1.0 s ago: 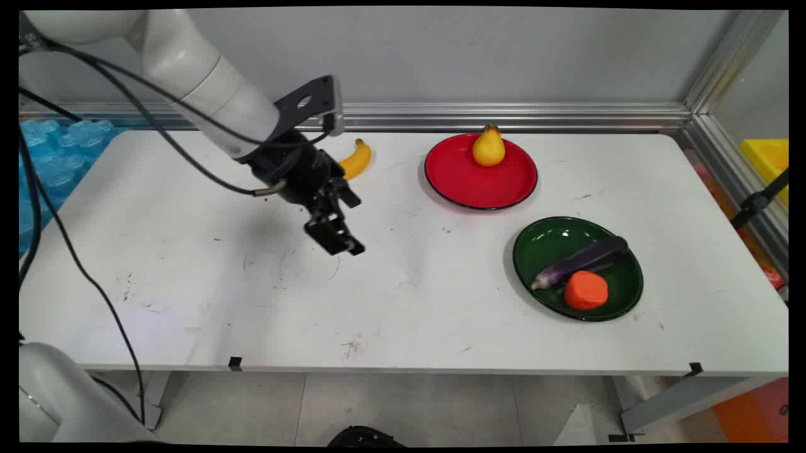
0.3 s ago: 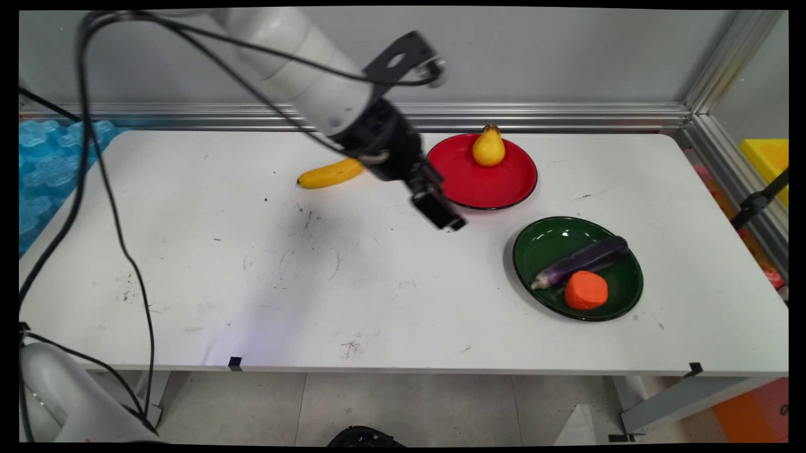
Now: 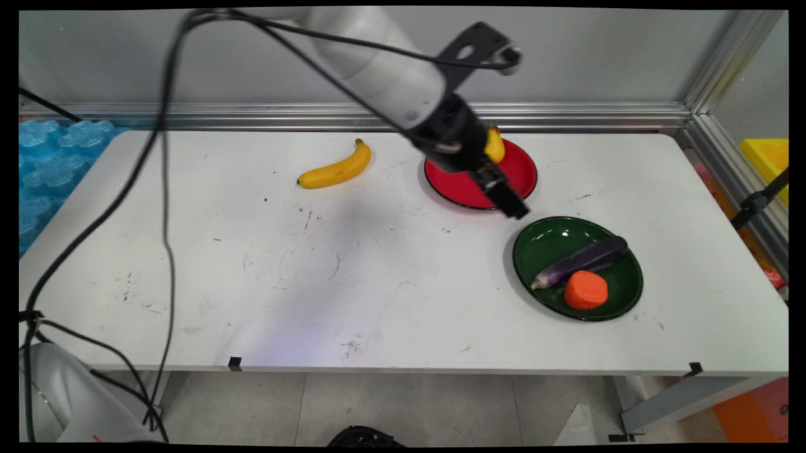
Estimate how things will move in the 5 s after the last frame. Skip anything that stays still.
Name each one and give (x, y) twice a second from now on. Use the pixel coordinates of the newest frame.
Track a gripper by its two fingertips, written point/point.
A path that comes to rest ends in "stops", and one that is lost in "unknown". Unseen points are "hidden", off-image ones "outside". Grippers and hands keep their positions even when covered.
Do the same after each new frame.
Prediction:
purple eggplant: (582, 262) (582, 262) (582, 262) (582, 262) (581, 262) (578, 256) (572, 240) (547, 220) (490, 207) (427, 198) (408, 204)
black gripper: (521, 215)/(511, 211) (571, 215)/(561, 213) (610, 239)/(598, 232) (623, 262)/(607, 247) (621, 267)/(604, 250) (614, 260)/(599, 244) (608, 244)/(594, 228) (581, 225)/(568, 209) (520, 215)/(509, 197) (454, 210)/(447, 190) (432, 217)/(427, 196)

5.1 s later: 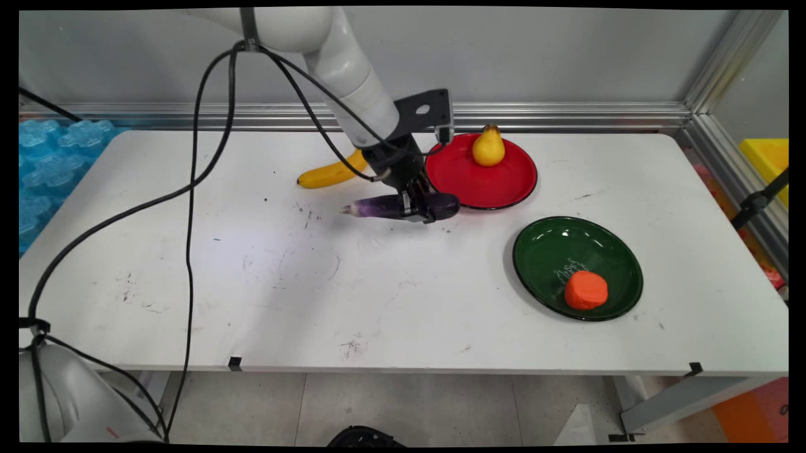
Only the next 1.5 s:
purple eggplant: (405, 206) (420, 218) (429, 226) (439, 234)
black gripper: (429, 220)/(424, 199) (441, 231)/(437, 209) (451, 240)/(447, 216) (460, 250)/(456, 223)

